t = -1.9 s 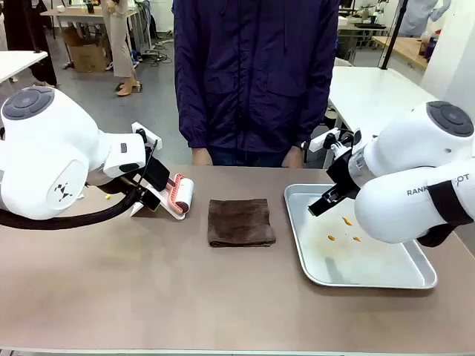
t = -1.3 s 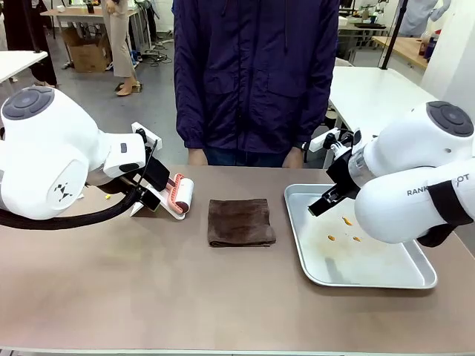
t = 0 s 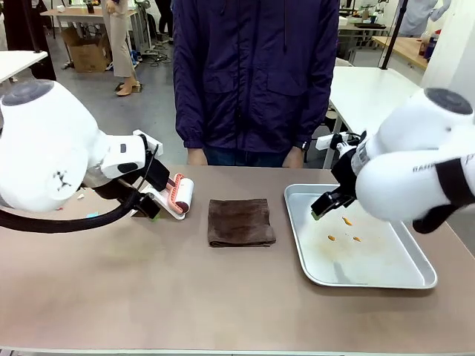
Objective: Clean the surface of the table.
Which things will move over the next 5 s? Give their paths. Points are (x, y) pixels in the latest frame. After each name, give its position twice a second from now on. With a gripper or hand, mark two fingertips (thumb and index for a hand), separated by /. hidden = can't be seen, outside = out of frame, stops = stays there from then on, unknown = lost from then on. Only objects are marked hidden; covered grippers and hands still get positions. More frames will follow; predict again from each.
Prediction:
robot's left gripper: (155, 219)/(129, 203) (123, 210)/(96, 206) (38, 157)/(42, 173) outside outside outside outside (10, 107)/(20, 137) (94, 111)/(76, 139) (123, 139)/(96, 159) (141, 158)/(113, 173)
robot's right gripper: (341, 204)/(314, 215) (336, 202)/(310, 193) (396, 193)/(384, 169) outside outside outside outside (472, 142)/(456, 112) (342, 161)/(316, 140) (274, 190)/(247, 172) (274, 209)/(246, 197)

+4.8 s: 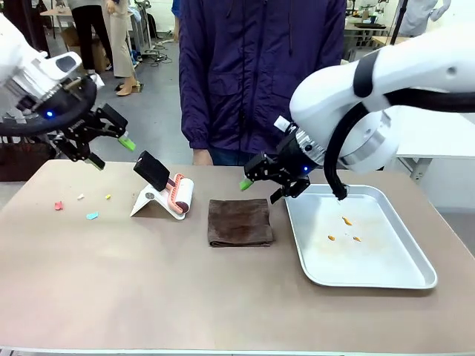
robot's left gripper: (134, 152)/(106, 168) (143, 163)/(115, 177) (144, 162)/(116, 177) (145, 162)/(117, 176) (156, 153)/(131, 171) (160, 158)/(136, 173) (161, 163)/(139, 178) (160, 163)/(137, 178) (159, 163)/(137, 178) (160, 163)/(137, 178) (155, 171)/(149, 175)
robot's right gripper: (271, 202)/(243, 188) (275, 217)/(247, 207) (274, 219)/(246, 209) (280, 219)/(251, 211) (275, 216)/(246, 210) (276, 216)/(247, 211) (275, 214)/(247, 208) (276, 217)/(247, 212) (275, 218)/(246, 213) (269, 221)/(239, 214) (265, 221)/(246, 217)

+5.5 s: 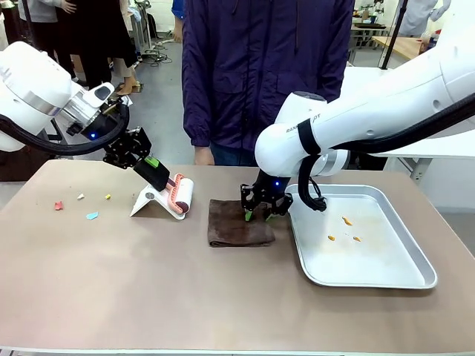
pink lint roller with black handle: (168, 185) (168, 184) (168, 182) (169, 172) (151, 156) (100, 146) (43, 141) (22, 155) stops
brown folded cloth: (240, 223) (240, 223) (240, 223) (237, 219) (236, 207) (261, 198) (320, 193) (392, 191) (418, 191) stops
hand on the right: (295, 171)/(301, 181) (297, 171)/(303, 181) (296, 171)/(302, 180) (292, 169)/(298, 179) (287, 167)/(293, 177) stops
robot's left gripper: (154, 170)/(153, 170) (157, 167)/(152, 171) (157, 167)/(152, 171) (154, 156)/(150, 161) (143, 146)/(141, 152) (61, 126)/(65, 136) (2, 134)/(8, 145) outside outside stops
robot's right gripper: (263, 222)/(247, 219) (254, 220)/(251, 219) (254, 220)/(251, 219) (247, 211)/(245, 210) (240, 188)/(239, 186) (248, 183)/(247, 180) (325, 173)/(326, 169) (398, 171)/(399, 168) (425, 171)/(425, 168) stops

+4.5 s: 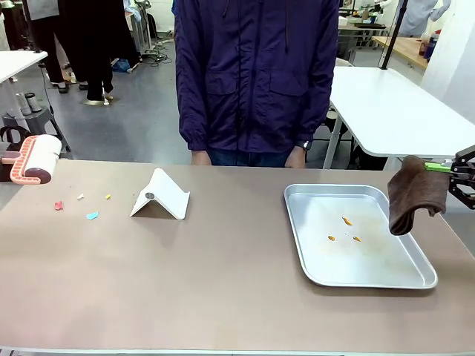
brown folded cloth: (416, 192) (416, 192) (416, 192) (416, 192) (416, 193) (414, 195) (413, 198) (405, 202) (395, 208) (391, 215) (387, 222)
hand on the right: (286, 169)/(292, 179) (285, 168)/(292, 177) (285, 166)/(293, 176) (299, 152)/(317, 169) (306, 145)/(329, 167) (306, 146)/(329, 167) (306, 147)/(329, 168) (304, 148)/(327, 169) (303, 148)/(326, 169) stops
robot's right gripper: (424, 171)/(425, 168) (424, 171)/(425, 168) (424, 171)/(425, 168) (424, 171)/(425, 168) (424, 171)/(425, 168) (424, 171)/(425, 168) (423, 173)/(424, 169) (406, 183)/(405, 180) (399, 193)/(397, 191) (395, 199)/(394, 198) (382, 207)/(380, 207)

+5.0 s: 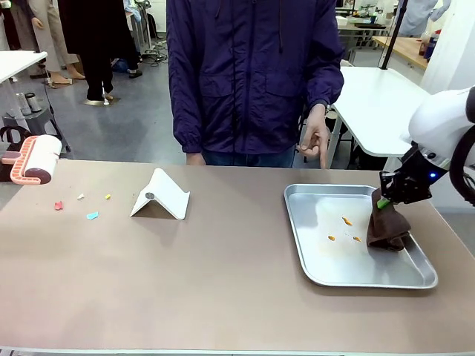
brown folded cloth: (387, 222) (366, 224) (346, 225) (329, 227) (326, 228) (330, 227) (348, 224) (364, 223) (367, 207) (374, 189) (405, 178)
hand on the left: (206, 176)/(200, 185) (201, 178)/(195, 188) (196, 181)/(190, 190) (191, 183)/(185, 192) (190, 181)/(184, 191) (194, 179)/(188, 188) (205, 178)/(199, 188) (210, 177)/(204, 187) (212, 175)/(206, 185) stops
hand on the right: (300, 148)/(324, 169) (295, 156)/(314, 172) (290, 163)/(303, 174) (286, 169)/(295, 177) (284, 170)/(293, 177) (277, 169)/(285, 177) (282, 170)/(289, 178) (288, 170)/(295, 179) stops
robot's right gripper: (382, 207)/(380, 207) (356, 211)/(354, 210) (330, 217)/(328, 216) (312, 216)/(310, 214) (314, 218)/(312, 216) (329, 222)/(327, 221) (349, 220)/(347, 219) (374, 220)/(371, 218) (361, 200)/(359, 198) (376, 174)/(376, 171) (418, 159)/(419, 156)

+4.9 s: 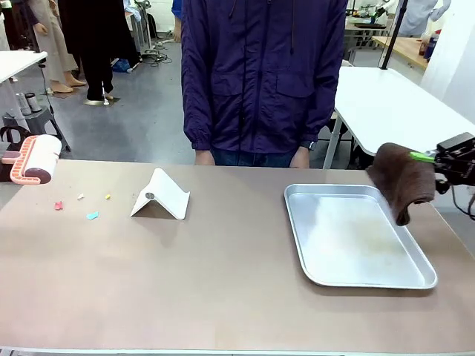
pink lint roller with black handle: (22, 159) (22, 159) (22, 159) (22, 159) (22, 159) (22, 159) (23, 167) (22, 181) (22, 189) (22, 194) (23, 195)
brown folded cloth: (402, 179) (418, 176) (433, 173) (445, 171) stops
robot's right gripper: (409, 161)/(411, 158) (456, 152)/(458, 148) stops

